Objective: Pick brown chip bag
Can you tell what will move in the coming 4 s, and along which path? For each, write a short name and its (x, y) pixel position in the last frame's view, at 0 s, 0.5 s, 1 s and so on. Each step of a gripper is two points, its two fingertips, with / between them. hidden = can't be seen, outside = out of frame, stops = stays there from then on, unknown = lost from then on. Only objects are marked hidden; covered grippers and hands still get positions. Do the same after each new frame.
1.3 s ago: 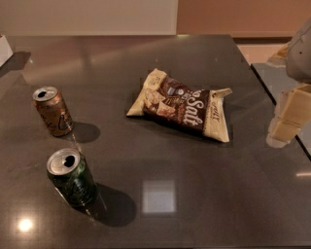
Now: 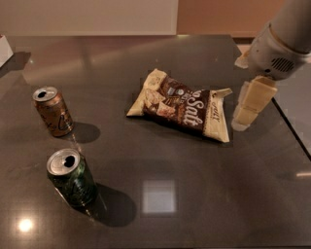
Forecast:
brown chip bag: (181, 106) (181, 106) (181, 106) (181, 106) (181, 106) (180, 106) (179, 104) (182, 95) (184, 79)
robot gripper: (238, 128)/(237, 65) (219, 127)/(218, 67) (198, 132)/(199, 74) (191, 137)/(191, 81) (189, 135)/(190, 89) (189, 130)/(191, 98) (192, 120)/(194, 103) (196, 100)/(198, 90) (199, 81)/(201, 73)

